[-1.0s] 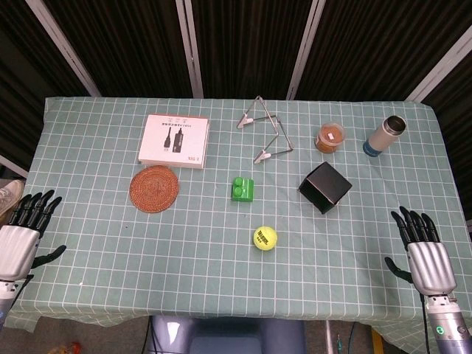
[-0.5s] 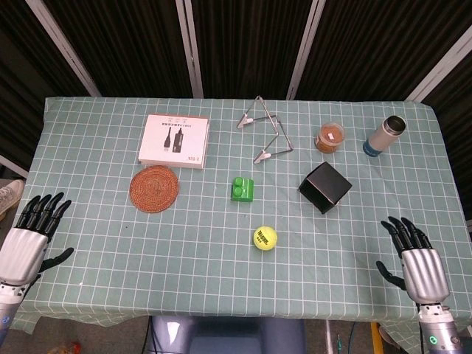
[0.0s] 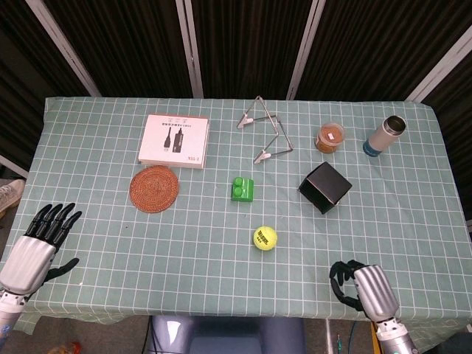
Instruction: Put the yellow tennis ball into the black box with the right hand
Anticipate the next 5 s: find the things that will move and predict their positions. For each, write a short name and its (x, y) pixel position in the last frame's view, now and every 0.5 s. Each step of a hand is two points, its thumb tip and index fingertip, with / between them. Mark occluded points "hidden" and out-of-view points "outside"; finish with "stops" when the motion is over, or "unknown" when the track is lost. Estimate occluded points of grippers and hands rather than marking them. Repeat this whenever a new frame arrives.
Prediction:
yellow tennis ball: (265, 238) (265, 238) (265, 238) (265, 238) (265, 238) (266, 230) (269, 227) (271, 223) (277, 215) (289, 204) (300, 199)
left robot hand: (78, 260)/(81, 212) (80, 260)/(83, 214) (72, 256)/(71, 207) (69, 252)/(66, 204) (67, 252)/(64, 203) (68, 252)/(65, 202) (69, 251)/(66, 202) (69, 250)/(66, 201) (69, 248)/(66, 198) (69, 246)/(67, 195) (68, 245)/(66, 194)
right robot hand: (332, 280)/(331, 276) (285, 296)/(284, 292) (260, 293)/(256, 291) (255, 284)/(263, 279) (260, 276)/(264, 271) (262, 270)/(265, 263) (260, 265)/(260, 260) (256, 252)/(254, 249) (260, 238)/(257, 232) (267, 221)/(269, 211) (274, 213)/(280, 200)

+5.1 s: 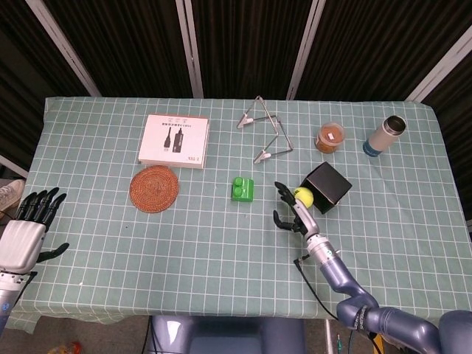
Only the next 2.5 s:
yellow tennis ball: (302, 198) (316, 198) (320, 194) stops
left robot hand: (68, 245)/(66, 194) (70, 245)/(68, 195) (72, 246)/(71, 196) (72, 248)/(71, 198) (67, 252)/(63, 201) (64, 256)/(60, 206)
right robot hand: (275, 211)/(282, 198) (289, 215)/(295, 204) (299, 218)/(304, 207) (300, 227)/(305, 211) (293, 255)/(287, 220) (333, 265)/(329, 223)

